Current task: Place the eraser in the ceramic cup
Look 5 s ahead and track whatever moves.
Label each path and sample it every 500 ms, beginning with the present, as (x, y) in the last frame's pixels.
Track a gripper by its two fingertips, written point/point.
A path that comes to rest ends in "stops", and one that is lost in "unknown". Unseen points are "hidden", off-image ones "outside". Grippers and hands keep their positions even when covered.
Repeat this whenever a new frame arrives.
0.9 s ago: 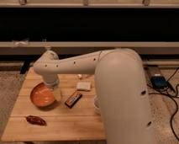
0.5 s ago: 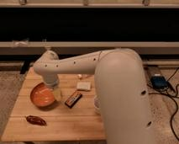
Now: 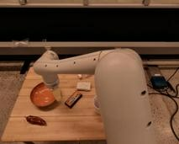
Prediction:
robot's right gripper: (58, 101)/(49, 87) (58, 101)/(49, 87) (58, 101)/(49, 87) (59, 101)/(49, 86) (69, 103)/(59, 88) (78, 101)/(68, 87) (81, 100)/(70, 88) (80, 103)/(69, 91) (77, 105)/(66, 94) (75, 105)/(67, 97) (72, 102)/(70, 100)

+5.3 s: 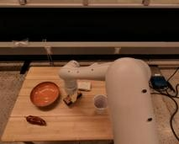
black eraser with orange label: (72, 98) (70, 94) (69, 94) (73, 97) (80, 99) (86, 98) (91, 98) (94, 98) (96, 98) (98, 98) (98, 98)
robot's right gripper: (71, 101)/(70, 100) (68, 96)/(67, 96) (65, 96)/(64, 95) (69, 99)/(68, 98) (75, 101)/(75, 100) (83, 100)/(83, 99) (87, 99)/(87, 98) (90, 99)/(89, 98) (92, 101)/(91, 96) (94, 108)/(93, 90) (95, 108)/(95, 87)

